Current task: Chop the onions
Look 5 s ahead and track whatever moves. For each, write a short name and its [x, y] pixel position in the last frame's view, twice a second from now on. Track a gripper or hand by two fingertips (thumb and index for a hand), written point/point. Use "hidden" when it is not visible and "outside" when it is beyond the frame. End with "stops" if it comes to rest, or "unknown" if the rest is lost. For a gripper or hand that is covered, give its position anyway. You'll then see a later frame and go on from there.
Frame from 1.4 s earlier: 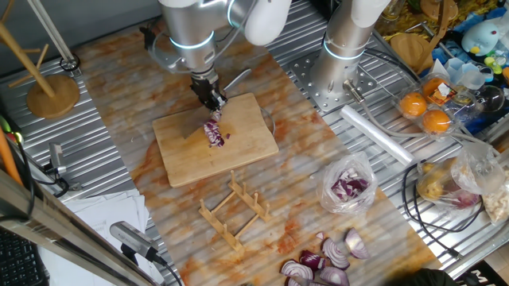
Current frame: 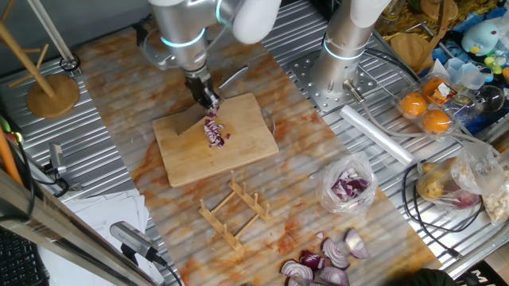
steel cleaver knife: [208, 104] [208, 105] [207, 106] [206, 105] [210, 101] [213, 98] [211, 97] [204, 98] [198, 100] [191, 101] [185, 103]
gripper: [208, 111]/[207, 110] [208, 110]/[207, 110] [206, 110]/[206, 110] [206, 111]/[205, 110] [208, 106]/[208, 106] [213, 104]/[213, 103] [216, 108]/[216, 108] [214, 110]/[214, 110] [209, 111]/[209, 111] [200, 114]/[200, 113] [186, 117]/[186, 117]

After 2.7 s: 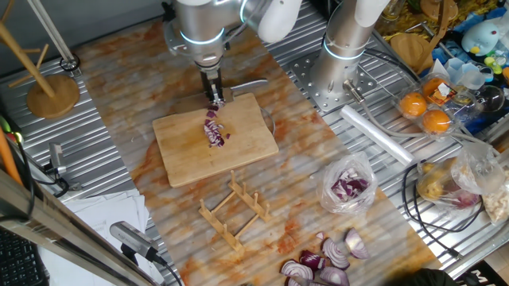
steel cleaver knife: [215, 96] [208, 98] [202, 99] [195, 100] [189, 102] [182, 103] [176, 104] [169, 106] [163, 107] [156, 109] [150, 110]
gripper: [215, 103]/[215, 103] [215, 110]/[215, 109] [213, 110]/[213, 110] [206, 112]/[206, 112] [195, 115]/[195, 114] [179, 118]/[179, 118] [161, 121]/[160, 121] [144, 124]/[144, 123] [133, 125]/[133, 125] [125, 126]/[125, 125] [122, 126]/[122, 126]

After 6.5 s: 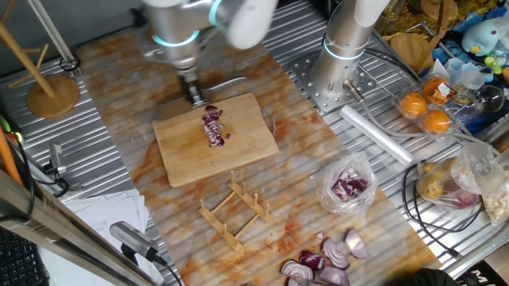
steel cleaver knife: [196, 98] [215, 94] [214, 95] [211, 96] [207, 97] [199, 99] [197, 100] [203, 98] [209, 98] stops
gripper: [198, 106]/[198, 106] [215, 102]/[215, 102] [213, 103]/[213, 103] [213, 103]/[213, 103] [210, 103]/[209, 103] [197, 107]/[197, 107] [196, 107]/[196, 107] [206, 104]/[206, 103] stops

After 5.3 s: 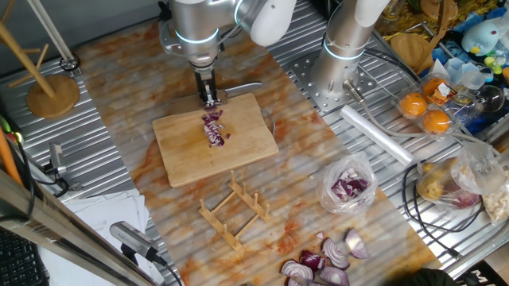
steel cleaver knife: [210, 98] [209, 99] [210, 99] [210, 99] [209, 99] [208, 102] [208, 106] [208, 107] [208, 114] [210, 121] [209, 127]
gripper: [209, 106]/[209, 105] [209, 106]/[209, 106] [209, 106]/[209, 106] [208, 107]/[208, 106] [208, 107]/[208, 107] [207, 111]/[207, 110] [206, 113]/[206, 113] [206, 113]/[205, 113] [207, 122]/[207, 122] [208, 128]/[208, 127] [209, 134]/[208, 134]

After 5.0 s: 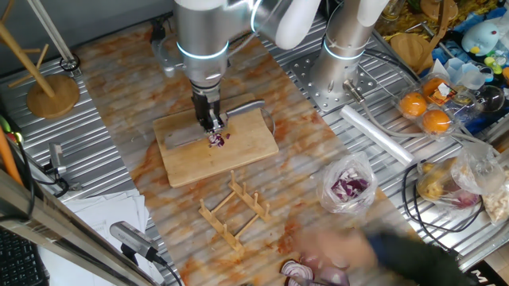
steel cleaver knife: [209, 127] [210, 135] [211, 142] [213, 150] [216, 158] [216, 158] [216, 154] [216, 154] [229, 162] [228, 173] [227, 183]
human hand: [305, 254]/[293, 241] [283, 203]/[275, 191] [266, 161]/[261, 152] [305, 217]/[301, 209] [344, 273]/[340, 266] [327, 265]/[323, 253] [284, 232]/[281, 213] [339, 266]/[340, 257] [341, 270]/[341, 262] [341, 272]/[342, 264] [344, 277]/[343, 268]
gripper: [209, 134]/[208, 134] [209, 148]/[208, 148] [211, 151]/[211, 151] [214, 159]/[213, 159] [217, 167]/[217, 167] [216, 165]/[216, 164] [215, 160]/[215, 160] [215, 160]/[215, 160] [230, 174]/[230, 174] [228, 181]/[228, 181] [226, 191]/[226, 191]

